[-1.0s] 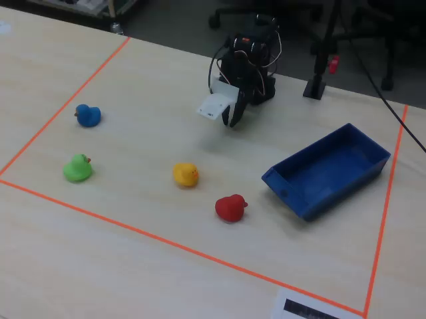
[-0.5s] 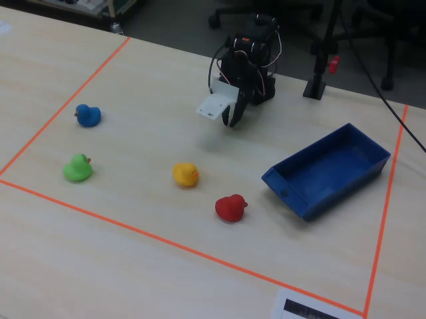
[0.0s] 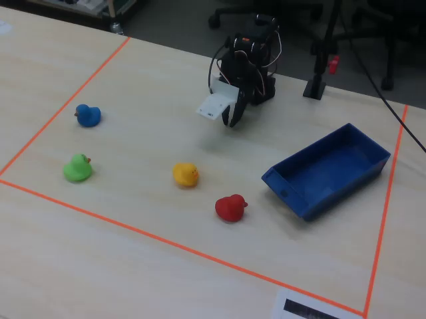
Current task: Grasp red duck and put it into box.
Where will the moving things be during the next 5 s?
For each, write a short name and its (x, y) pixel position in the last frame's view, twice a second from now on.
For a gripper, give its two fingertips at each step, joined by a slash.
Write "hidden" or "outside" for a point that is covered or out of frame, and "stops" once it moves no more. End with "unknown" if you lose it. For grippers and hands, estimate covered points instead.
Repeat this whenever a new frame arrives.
gripper: (228, 126)/(229, 127) (228, 126)/(229, 127) (228, 126)/(229, 127) (228, 126)/(228, 126) (219, 116)/(233, 121) (217, 146)/(238, 155) (236, 173)/(260, 182) (233, 193)/(259, 201) (221, 198)/(246, 206) (228, 203)/(253, 210) (222, 208)/(232, 211)

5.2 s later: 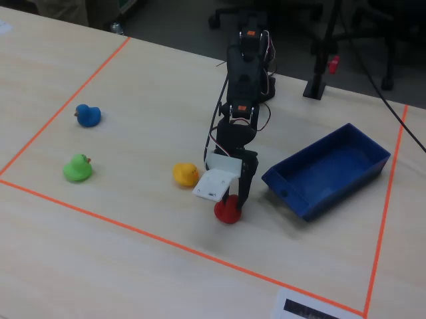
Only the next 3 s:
red duck: (228, 209) (242, 159) (286, 157) (330, 155) (358, 159) (362, 165) (362, 165)
gripper: (221, 209)/(225, 210) (239, 161)/(243, 163) (316, 131)/(321, 132) (340, 143)/(345, 144) (326, 139)/(335, 140) (225, 135)/(225, 135) (221, 135)/(221, 135)

